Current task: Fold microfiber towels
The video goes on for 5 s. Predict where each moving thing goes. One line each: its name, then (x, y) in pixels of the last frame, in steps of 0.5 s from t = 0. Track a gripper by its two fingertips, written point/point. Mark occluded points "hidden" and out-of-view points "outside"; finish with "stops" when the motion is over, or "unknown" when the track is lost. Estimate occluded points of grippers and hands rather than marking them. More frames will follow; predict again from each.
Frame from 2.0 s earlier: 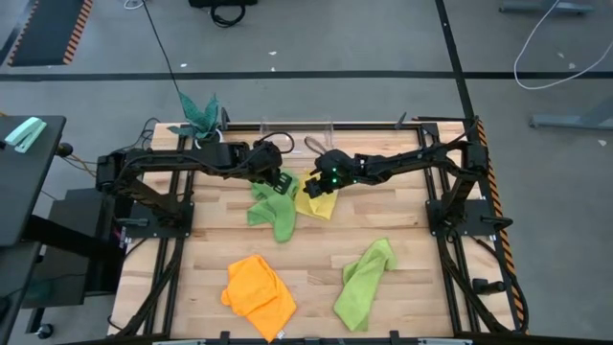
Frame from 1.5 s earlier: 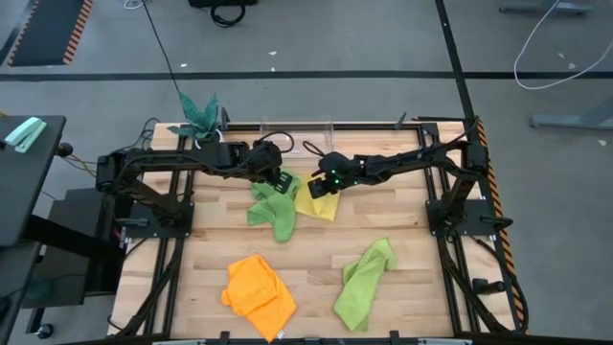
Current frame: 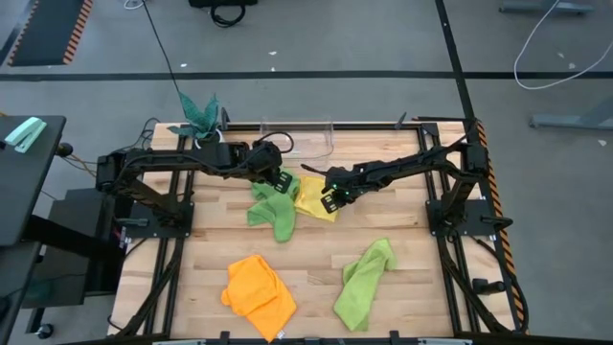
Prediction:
yellow microfiber towel: (317, 197) (333, 198) (343, 197) (346, 196) stops
robot's left gripper: (278, 173)/(280, 174) (280, 177)/(281, 178) (280, 177)/(281, 177) (292, 181)/(295, 183) (306, 185)/(313, 187) (309, 192)/(318, 194) (321, 193)/(330, 193) (327, 196)/(337, 196) (327, 194)/(335, 193) (328, 188)/(332, 188) (333, 189)/(334, 189)
robot's right gripper: (336, 201)/(338, 200) (351, 203)/(352, 203) (365, 196)/(366, 195) (364, 189)/(366, 189) (366, 205)/(370, 204) (370, 198)/(374, 196) (371, 199)/(376, 198) (371, 201)/(375, 200) (371, 201)/(375, 200) (371, 200)/(376, 202) (368, 208)/(374, 210)

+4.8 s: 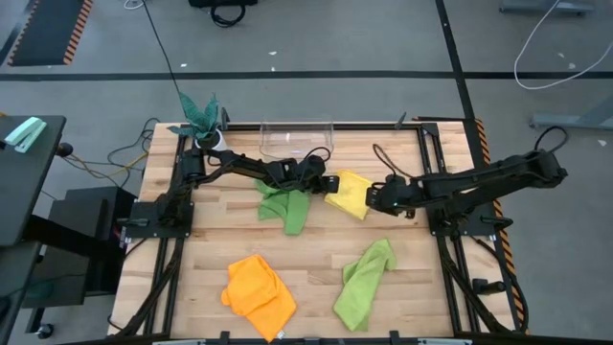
yellow microfiber towel: (350, 195) (350, 196) (351, 198) (351, 198) (349, 198) (348, 197) (347, 197) (347, 197) (348, 197) (348, 193) (345, 178)
robot's left gripper: (333, 187)/(334, 187) (334, 193)/(335, 193) (332, 200)/(334, 201) (332, 202)/(334, 203) (331, 202)/(335, 203) (331, 202)/(336, 204) (331, 202)/(335, 203) (333, 201)/(333, 201) (335, 199)/(336, 199) (339, 193)/(339, 193) (336, 182)/(336, 182)
robot's right gripper: (370, 207)/(376, 209) (367, 207)/(373, 210) (368, 205)/(373, 208) (367, 205)/(371, 209) (365, 203)/(369, 206) (360, 202)/(365, 205) (356, 203)/(360, 206) (359, 205)/(360, 205) (359, 203)/(359, 203) (356, 197)/(356, 197) (355, 183)/(356, 183)

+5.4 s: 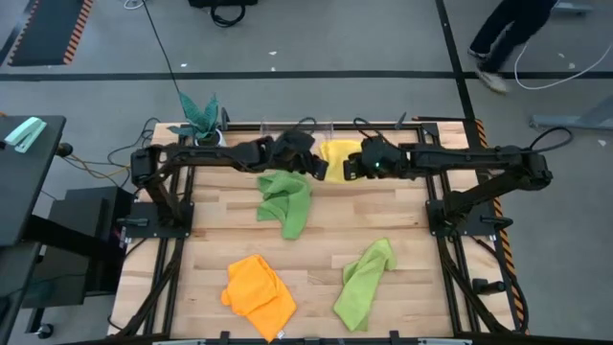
yellow microfiber towel: (340, 161) (329, 133) (309, 123) (299, 124) (301, 135) (303, 143) (305, 147) (306, 148) (310, 147) (322, 146) (346, 149)
clear plastic container: (297, 143) (297, 143) (297, 143) (297, 143) (297, 143) (297, 143) (297, 143) (297, 143) (302, 142) (316, 142) (339, 144)
robot's left gripper: (327, 164)/(327, 164) (312, 139)/(313, 139) (290, 123)/(290, 123) (281, 116)/(282, 116) (286, 136)/(286, 136) (284, 141)/(285, 141) (280, 139)/(287, 140) (283, 142)/(290, 143) (284, 119)/(289, 121) (274, 130)/(279, 133) (273, 142)/(279, 146)
robot's right gripper: (349, 165)/(349, 165) (339, 137)/(339, 137) (314, 125)/(314, 125) (310, 126)/(310, 126) (314, 143)/(314, 143) (314, 146)/(315, 145) (312, 143)/(318, 143) (317, 133)/(323, 132) (321, 135)/(323, 134) (346, 139)/(347, 138) (371, 141)/(371, 140)

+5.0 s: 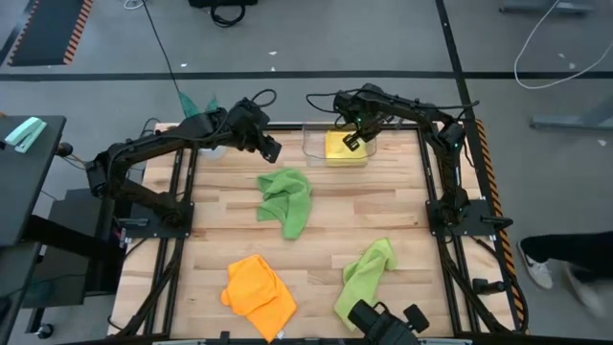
yellow microfiber towel: (346, 149) (365, 150) (383, 151) stops
clear plastic container: (339, 144) (360, 144) (379, 145) stops
robot's left gripper: (273, 142)/(279, 146) (272, 145)/(278, 149) (276, 141)/(282, 145) (275, 154)/(281, 159) (265, 183)/(270, 190) (270, 224)/(276, 227) (275, 237)/(282, 239) (282, 236)/(291, 237) (288, 234)/(296, 235) (296, 230)/(298, 230) (302, 243)/(302, 243)
robot's right gripper: (371, 141)/(371, 140) (393, 146)/(393, 146) (403, 146)/(403, 146) (373, 153)/(374, 152) (354, 188)/(354, 188) (350, 224)/(351, 224) (349, 235)/(350, 231) (347, 235)/(348, 231) (346, 236)/(347, 232) (346, 236)/(347, 232) (344, 228)/(345, 224)

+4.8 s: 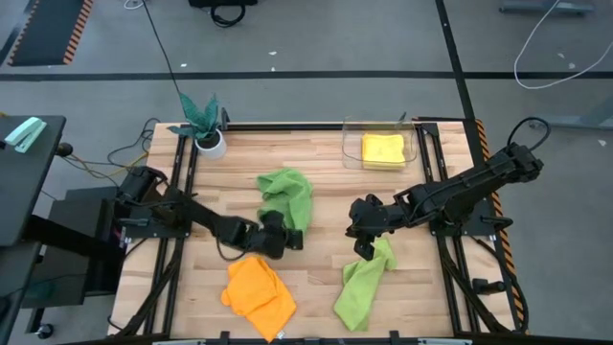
darker green microfiber towel: (286, 203) (284, 219) (302, 218) (314, 211) (314, 202) (314, 200) (318, 198) stops
robot's left gripper: (301, 236)/(302, 236) (295, 249)/(295, 249) (307, 200)/(307, 200) (319, 181)/(319, 182) (321, 177)/(321, 177) (325, 171)/(326, 172) (330, 169)/(330, 169) stops
robot's right gripper: (346, 234)/(347, 230) (343, 225)/(344, 221) (345, 224)/(345, 221) (341, 210)/(341, 205) (334, 208)/(336, 201) (331, 215)/(333, 208) (331, 214)/(333, 207) (333, 212)/(335, 204) (330, 209)/(332, 201) (326, 208)/(327, 202) (327, 211)/(327, 211)

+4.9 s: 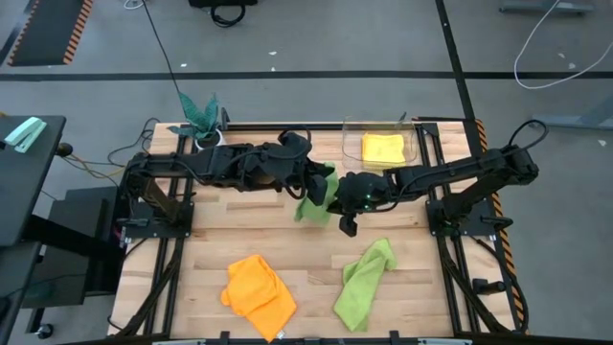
darker green microfiber towel: (317, 196) (321, 197) (331, 191) (325, 191) (309, 196) (314, 198) (322, 198) stops
robot's left gripper: (333, 168)/(333, 168) (332, 164)/(332, 164) (330, 156)/(330, 157) (315, 163)/(315, 163) (307, 166)/(308, 166) (323, 169)/(324, 169) (325, 167)/(326, 167) (331, 170)/(331, 170) (334, 171)/(334, 172) (338, 173)/(338, 173) (334, 170)/(334, 170)
robot's right gripper: (327, 211)/(327, 210) (332, 221)/(332, 221) (362, 203)/(362, 203) (386, 183)/(386, 183) (380, 182)/(381, 182) (345, 207)/(347, 200) (339, 222)/(341, 213) (332, 210)/(335, 201) (328, 212)/(331, 203) stops

